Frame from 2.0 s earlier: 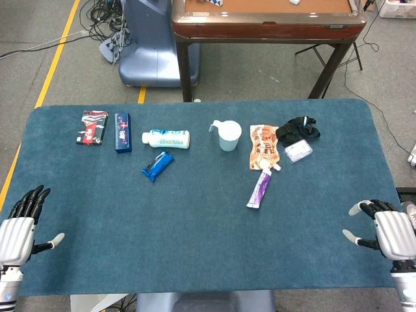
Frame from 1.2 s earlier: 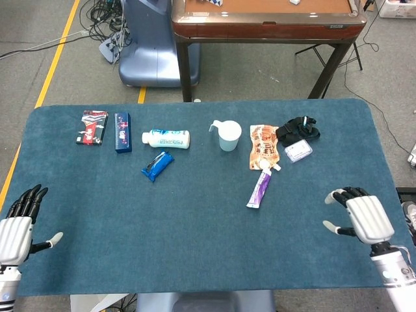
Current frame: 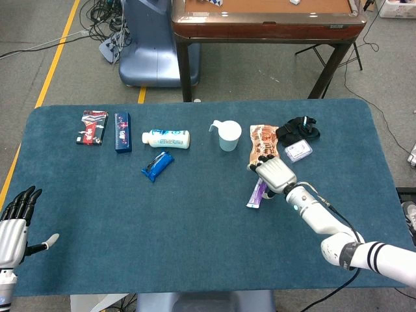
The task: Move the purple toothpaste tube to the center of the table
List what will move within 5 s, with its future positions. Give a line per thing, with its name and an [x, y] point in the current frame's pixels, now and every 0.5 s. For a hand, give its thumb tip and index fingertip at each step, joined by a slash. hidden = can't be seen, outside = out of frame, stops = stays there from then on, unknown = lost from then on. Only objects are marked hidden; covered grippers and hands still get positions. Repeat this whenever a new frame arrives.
purple toothpaste tube: [259, 188] [259, 188] [266, 195] [269, 198] [270, 199] stops
right robot hand: [263, 196]/[249, 168] [255, 201]/[247, 170] [268, 210]/[259, 177] [277, 206]/[269, 173] [283, 216]/[275, 183] [280, 233]/[270, 198] [286, 229]/[270, 195] [291, 212]/[270, 179] [276, 212]/[253, 181] [263, 211]/[242, 179] [271, 210]/[261, 188]

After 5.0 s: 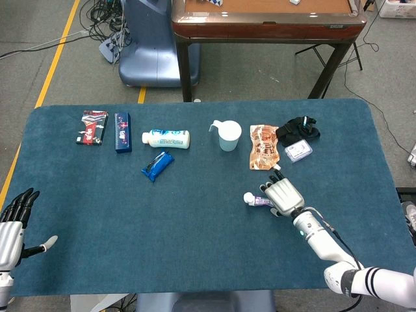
purple toothpaste tube: [268, 202] [268, 202] [269, 202] [259, 199] [235, 207] [213, 212] [203, 216] [203, 212] [203, 211] [204, 212] [190, 221]
left robot hand: [57, 237]/[40, 192] [57, 237]/[40, 192] [57, 236]/[41, 191] [79, 228]/[78, 181] [115, 218]/[135, 190] [145, 229]/[171, 208] [156, 231]/[181, 211] [151, 230]/[175, 210] [144, 227]/[163, 202] [131, 217]/[136, 179] [102, 194]/[118, 162]
right robot hand: [271, 210]/[261, 188] [268, 209]/[261, 191] [268, 207]/[263, 192] [261, 204]/[254, 190] [239, 211]/[228, 196] [215, 215]/[204, 202] [206, 219]/[195, 206] [206, 215]/[195, 201] [204, 214]/[195, 199] [205, 215]/[198, 199] [192, 225]/[186, 209]

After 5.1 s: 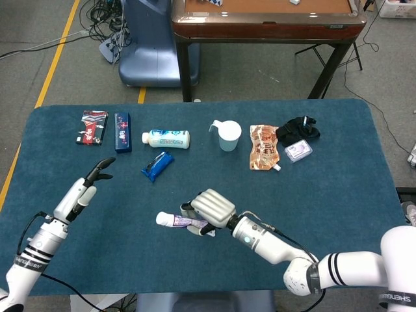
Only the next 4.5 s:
purple toothpaste tube: [186, 223] [165, 226] [151, 222] [146, 220] [147, 220] [153, 220] [182, 217] [210, 215] stops
left robot hand: [95, 189]/[115, 159] [116, 192]/[131, 153] [132, 198]/[145, 155] [140, 202]/[155, 157] [141, 202]/[156, 157] [139, 200]/[153, 155] [127, 200]/[139, 154] [121, 207]/[129, 164] [113, 208]/[115, 166] [92, 209]/[79, 162]
right robot hand: [188, 227]/[183, 211] [167, 230]/[164, 214] [153, 227]/[151, 211] [146, 226]/[145, 209] [146, 225]/[145, 209] [152, 224]/[151, 208] [181, 220]/[176, 205] [213, 216]/[204, 199] [234, 206]/[221, 177] [289, 193]/[283, 164]

